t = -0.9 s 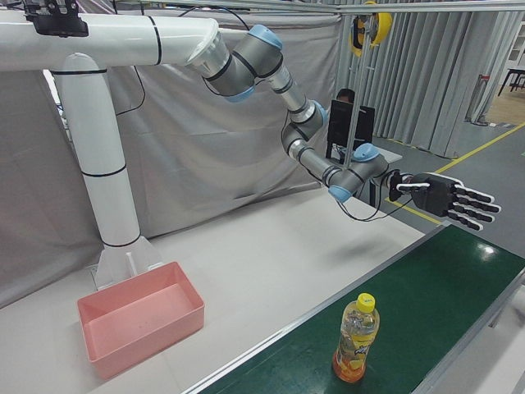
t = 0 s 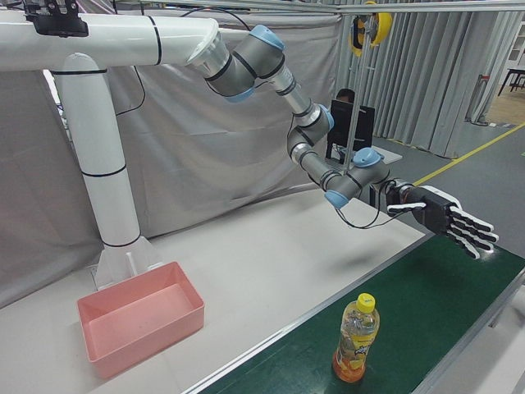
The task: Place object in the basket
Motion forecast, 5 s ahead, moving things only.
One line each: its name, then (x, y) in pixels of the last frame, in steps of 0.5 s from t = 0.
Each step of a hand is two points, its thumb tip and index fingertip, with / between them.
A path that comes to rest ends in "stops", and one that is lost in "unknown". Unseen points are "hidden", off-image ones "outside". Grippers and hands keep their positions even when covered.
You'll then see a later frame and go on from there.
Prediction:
yellow-capped iced tea bottle: (356, 339) (356, 339) (356, 339) (356, 339) (356, 339) (354, 340) (349, 341) (343, 343) (294, 327) (240, 310) (185, 298)
black and white robot hand: (389, 209)/(492, 227) (377, 225)/(478, 251) (365, 242)/(463, 275) (352, 259)/(455, 304) (339, 276)/(447, 334) (326, 294)/(427, 353) (316, 313)/(387, 350) (306, 333)/(347, 347) (264, 319)/(289, 333) (218, 300)/(228, 318) (174, 278)/(166, 304)

